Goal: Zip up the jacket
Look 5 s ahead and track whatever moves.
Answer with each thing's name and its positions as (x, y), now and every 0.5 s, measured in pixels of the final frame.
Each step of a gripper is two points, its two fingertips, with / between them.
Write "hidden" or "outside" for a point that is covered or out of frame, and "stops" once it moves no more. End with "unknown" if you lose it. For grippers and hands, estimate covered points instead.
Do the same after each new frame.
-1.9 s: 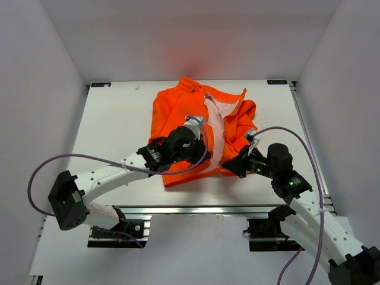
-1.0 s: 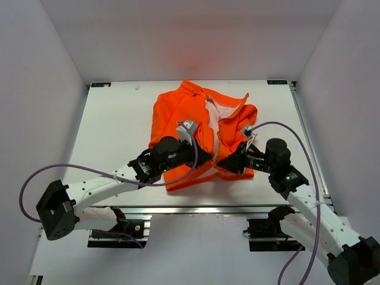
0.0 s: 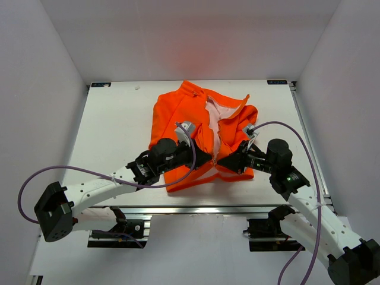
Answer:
robot's left gripper: (212, 156)/(212, 156) (212, 158)/(212, 158) (212, 159)/(212, 159) (213, 164)/(213, 164) (212, 167)/(212, 167) (213, 172)/(213, 172) (211, 170)/(211, 170) (212, 157)/(212, 157) stops
robot's right gripper: (217, 161)/(217, 161) (217, 159)/(217, 159) (218, 157)/(218, 157) (219, 157)/(219, 157) (220, 160)/(220, 160) (223, 162)/(226, 162) (222, 159)/(235, 155) (211, 167)/(225, 151) (210, 174)/(222, 157) (206, 167)/(215, 156) (209, 164)/(216, 156)

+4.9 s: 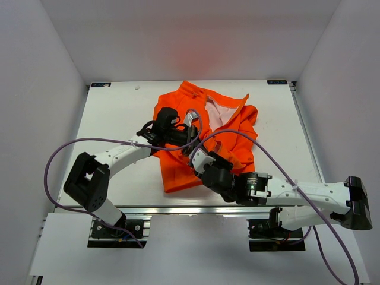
robot's left gripper: (211, 157)/(211, 157) (210, 158)/(210, 158) (208, 160)/(208, 160) (207, 161)/(207, 161) stops
robot's right gripper: (209, 164)/(216, 156) (209, 164)/(214, 158) (209, 164)/(214, 158) (209, 163)/(214, 159) (210, 163)/(215, 159) (216, 163)/(220, 161) (221, 167)/(221, 167) (214, 167)/(221, 163) (212, 165)/(218, 163) (212, 165)/(216, 164) (213, 165)/(214, 164)

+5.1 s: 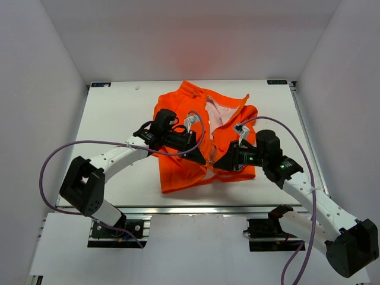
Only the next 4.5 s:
robot's left gripper: (206, 163)/(206, 163) (205, 162)/(205, 162) (205, 163)/(205, 163) (205, 164)/(205, 164) (205, 165)/(205, 165) (202, 179)/(202, 179) (191, 196)/(191, 196) (193, 191)/(193, 191) (180, 198)/(195, 198) (137, 122)/(156, 114)
robot's right gripper: (213, 165)/(214, 164) (214, 165)/(214, 165) (213, 165)/(213, 165) (212, 165)/(213, 165) (212, 163)/(212, 163) (218, 154)/(218, 154) (219, 124)/(219, 124) (221, 80)/(221, 80) (216, 79)/(230, 77) (248, 96)/(267, 98)

